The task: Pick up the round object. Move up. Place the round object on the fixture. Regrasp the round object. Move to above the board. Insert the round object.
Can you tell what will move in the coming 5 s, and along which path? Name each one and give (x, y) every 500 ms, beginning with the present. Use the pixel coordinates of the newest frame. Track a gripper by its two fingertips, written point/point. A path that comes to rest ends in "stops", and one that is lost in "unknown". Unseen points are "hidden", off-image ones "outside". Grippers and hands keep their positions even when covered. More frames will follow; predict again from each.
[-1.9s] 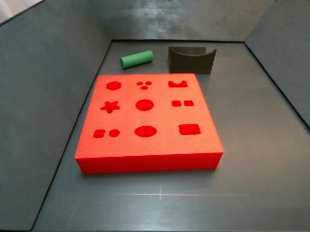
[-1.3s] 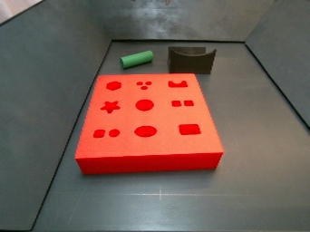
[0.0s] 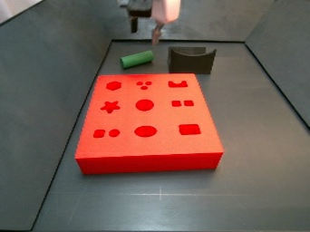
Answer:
green cylinder: (137, 59) (137, 59) (137, 59) (136, 58) (134, 59) (133, 56) (133, 53) (133, 41) (133, 25) (130, 5) (133, 0)
gripper: (156, 43)/(136, 34) (139, 60)/(124, 49) (133, 66)/(120, 55) (131, 67)/(123, 61) (128, 67)/(122, 62) (128, 67)/(122, 62) (128, 63)/(122, 58) (127, 50)/(121, 45) (127, 33)/(120, 29) (124, 12)/(117, 9) (131, 5)/(121, 3)

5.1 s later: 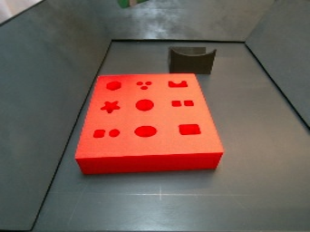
green cylinder: (134, 0) (148, 1) (161, 3) (174, 4) (185, 5) (192, 8) (192, 15) (192, 29) (191, 43) (191, 51) (191, 51)
gripper: (135, 5)/(124, 3) (153, 6)/(139, 6) (170, 7)/(154, 8) (185, 6)/(170, 8) (196, 6)/(180, 7) (206, 6)/(190, 7) (203, 19)/(188, 20) (201, 44)/(187, 44) (201, 51)/(188, 51) (211, 45)/(181, 45) (217, 20)/(184, 20)

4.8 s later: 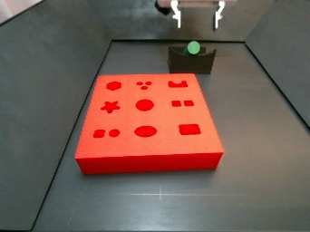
gripper: (215, 31)/(183, 31) (220, 10)/(185, 9) (224, 2)/outside (222, 2)/outside (220, 1)/outside outside outside outside (209, 19)/(177, 17) (205, 39)/(176, 39) (204, 52)/(177, 52)

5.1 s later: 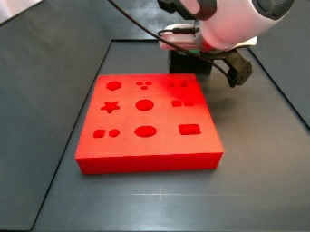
green cylinder: (191, 51) (191, 50) (196, 31) (201, 12) hidden hidden hidden hidden hidden (149, 0) (156, 1)
gripper: (204, 52)/(177, 52) (197, 52)/(185, 52) (205, 31)/(191, 32) (215, 5)/(200, 7) outside outside outside outside outside outside outside

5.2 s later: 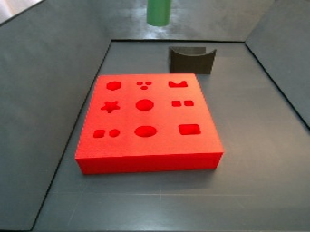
green cylinder: (159, 1) (155, 15) (151, 32) (150, 44) (151, 63) (148, 74) (143, 78) (144, 78) (144, 78) (142, 82) (143, 83)
gripper: outside (172, 4)/(145, 2) (166, 23)/(141, 23) (165, 37)/(141, 36) (166, 58)/(144, 57) (162, 70)/(141, 68) (155, 75)/(134, 73) (157, 74)/(136, 72) (157, 75)/(136, 73) (155, 79)/(135, 77) (155, 79)/(135, 77)

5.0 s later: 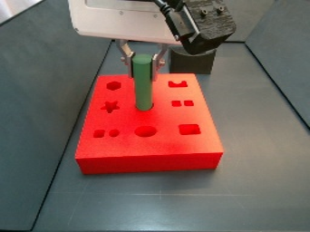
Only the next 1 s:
green cylinder: (143, 83) (144, 92) (146, 101)
gripper: (155, 79)/(135, 77) (157, 90)/(137, 87) (157, 98)/(138, 95)

